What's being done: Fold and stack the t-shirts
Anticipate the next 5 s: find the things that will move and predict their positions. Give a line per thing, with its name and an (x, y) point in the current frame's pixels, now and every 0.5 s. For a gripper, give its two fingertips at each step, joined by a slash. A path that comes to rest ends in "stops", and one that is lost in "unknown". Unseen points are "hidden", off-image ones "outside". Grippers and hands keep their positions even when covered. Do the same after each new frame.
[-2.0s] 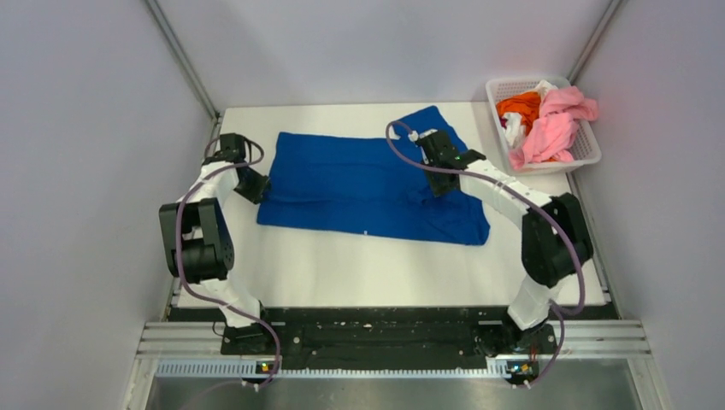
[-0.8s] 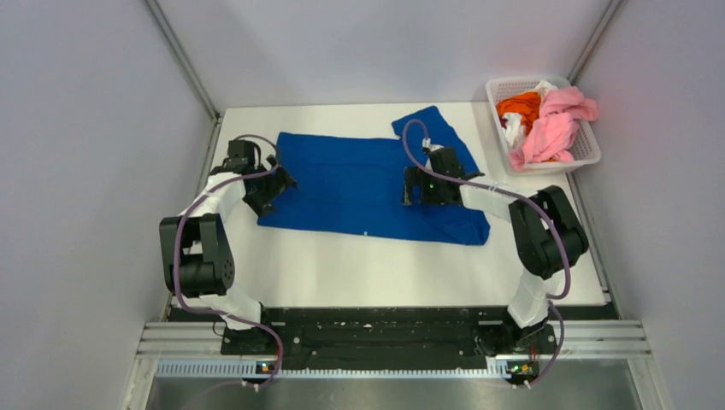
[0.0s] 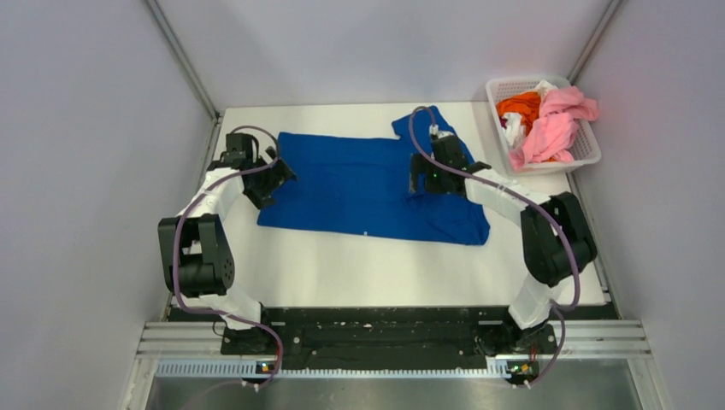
blue printed t-shirt: (377, 183) (377, 183) (377, 183) (380, 194) (383, 218) (384, 227) stops
robot's left gripper: (275, 199)/(296, 178) (275, 200)/(296, 180) (283, 200)/(303, 180) (285, 217)/(305, 197) (287, 258)/(308, 237) (286, 263)/(306, 241) (275, 247)/(298, 225) (255, 195)/(274, 176) (263, 186)/(273, 176) (273, 182)/(273, 182) (273, 182)/(273, 182)
robot's right gripper: (410, 187)/(439, 188) (377, 181)/(404, 180) (402, 209)/(431, 208) (415, 225)/(445, 226) (431, 249)/(461, 252) (437, 262)/(466, 268) (439, 235)/(470, 242) (419, 157)/(449, 160) (403, 133)/(431, 133) (397, 132)/(423, 131) (408, 142)/(427, 141)

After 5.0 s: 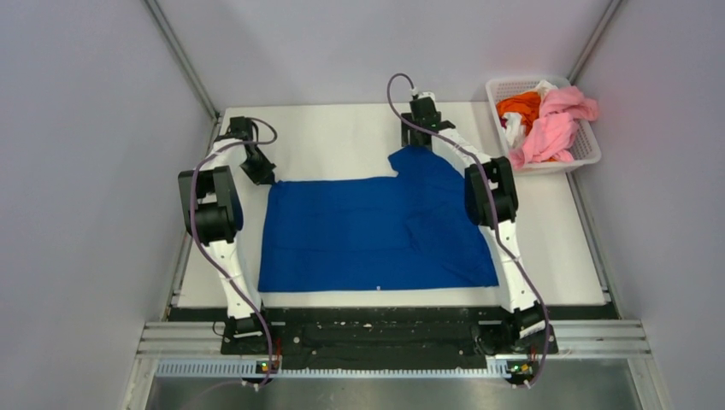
blue printed t-shirt: (384, 229) (384, 228) (384, 228) (381, 235) (379, 245) stops
robot's left gripper: (273, 182)/(273, 182) (271, 174)/(271, 174) (277, 180)/(277, 180) (273, 193)/(273, 193) (267, 206)/(267, 206) (260, 224)/(260, 224) (255, 210)/(255, 210) (224, 224)/(243, 198) (262, 223)/(281, 199) stops
robot's right gripper: (408, 142)/(428, 141) (424, 143)/(424, 143) (431, 143)/(431, 143) (436, 171)/(436, 171) (453, 197)/(453, 197) (456, 227)/(456, 227) (449, 243)/(449, 243) (419, 270)/(449, 264) (414, 236)/(444, 236) (389, 254)/(415, 247) (402, 243)/(430, 238)

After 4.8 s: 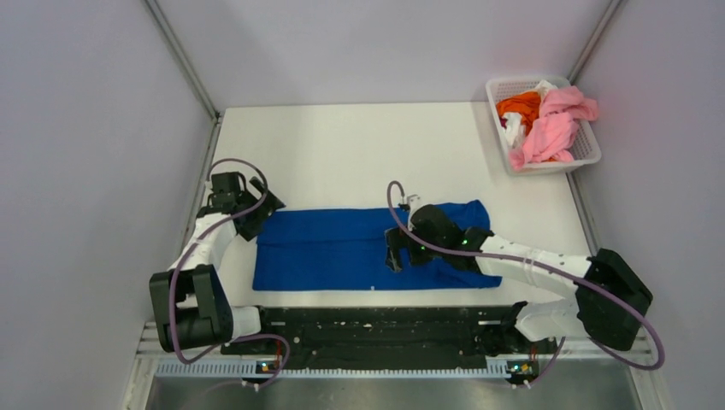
blue printed t-shirt: (377, 248) (377, 248) (377, 248) (377, 248) (376, 244) (372, 223) (379, 206) (386, 202) stops
robot's left gripper: (262, 227)/(282, 204) (262, 227)/(282, 205) (261, 228)/(282, 206) (265, 229)/(285, 207) (301, 229)/(324, 213) (320, 245)/(341, 229) (379, 247)/(402, 236) (367, 242)/(393, 236) (342, 287)/(363, 283) (355, 290)/(356, 290) (354, 289)/(354, 289)
robot's right gripper: (388, 260)/(415, 250) (407, 248)/(435, 245) (392, 259)/(418, 253) (362, 279)/(388, 266) (411, 255)/(439, 263) (409, 175)/(433, 188) (371, 130)/(391, 138) (383, 128)/(408, 132) (426, 205)/(453, 212) (432, 222)/(457, 232) (427, 276)/(442, 279)

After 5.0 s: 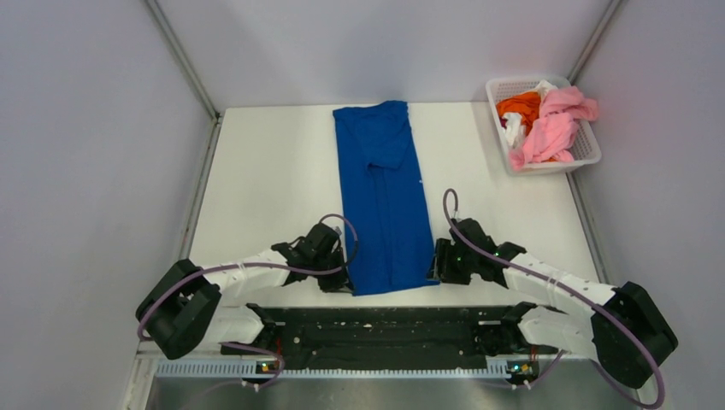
blue printed t-shirt: (386, 202) (382, 204) (381, 208) (382, 187) (382, 177) (382, 173) (382, 173) (382, 173) (383, 173) (382, 178) (380, 194)
robot's left gripper: (354, 289)/(354, 289) (346, 291)/(346, 291) (344, 290)/(344, 290) (352, 226)/(352, 226) (347, 184)/(347, 184) (349, 173)/(349, 173) (329, 187)/(353, 175) (328, 228)/(346, 217) (344, 225)/(344, 225) (344, 225)/(344, 225) (336, 239)/(336, 239)
robot's right gripper: (428, 276)/(440, 279) (424, 292)/(424, 292) (411, 287)/(411, 287) (417, 220)/(417, 220) (419, 188)/(419, 188) (416, 181)/(417, 181) (408, 175)/(432, 182) (411, 220)/(434, 227) (413, 222)/(431, 227) (412, 228)/(420, 230) (416, 245)/(416, 245)

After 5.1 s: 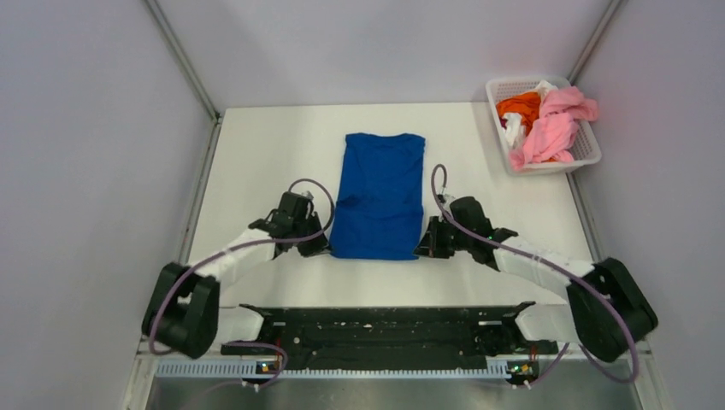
blue printed t-shirt: (379, 198) (377, 214) (377, 216) (377, 210) stops
robot's left gripper: (332, 247)/(332, 247) (316, 236)/(316, 236) (327, 199)/(327, 199) (334, 169)/(334, 169) (342, 160)/(352, 157) (340, 168)/(365, 161) (352, 213)/(374, 205) (349, 226)/(373, 221) (355, 183)/(379, 176) (353, 184)/(377, 177) (337, 183)/(362, 178)
robot's right gripper: (414, 251)/(414, 251) (412, 250)/(412, 250) (419, 220)/(419, 220) (422, 189)/(422, 189) (424, 183)/(427, 184) (412, 168)/(432, 176) (394, 174)/(411, 181) (394, 176)/(412, 184) (395, 203)/(412, 206) (402, 224)/(422, 230) (428, 202)/(453, 208)

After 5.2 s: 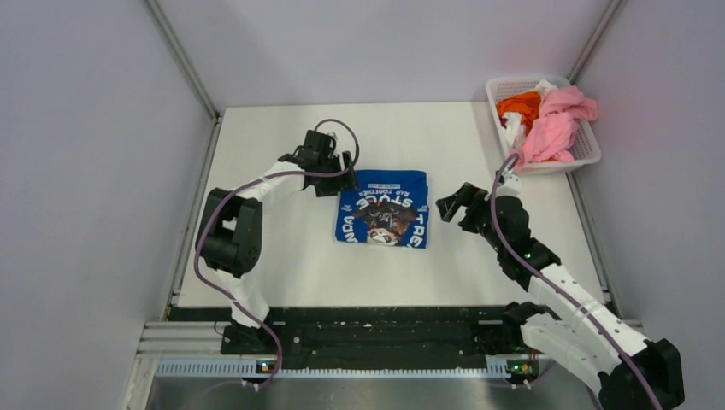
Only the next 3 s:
blue printed t-shirt: (383, 208) (384, 208) (345, 184) (291, 155) (270, 145) (264, 145) (261, 145)
robot's left gripper: (337, 193)/(358, 188) (353, 200)/(354, 199) (317, 170)/(317, 170) (248, 138)/(248, 138) (212, 128)/(239, 121) (244, 133)/(273, 119) (299, 223)/(326, 213)
robot's right gripper: (439, 200)/(465, 209) (452, 204)/(479, 214) (461, 203)/(490, 215) (474, 204)/(504, 219) (478, 206)/(508, 222) (466, 210)/(496, 222) (462, 209)/(490, 221)

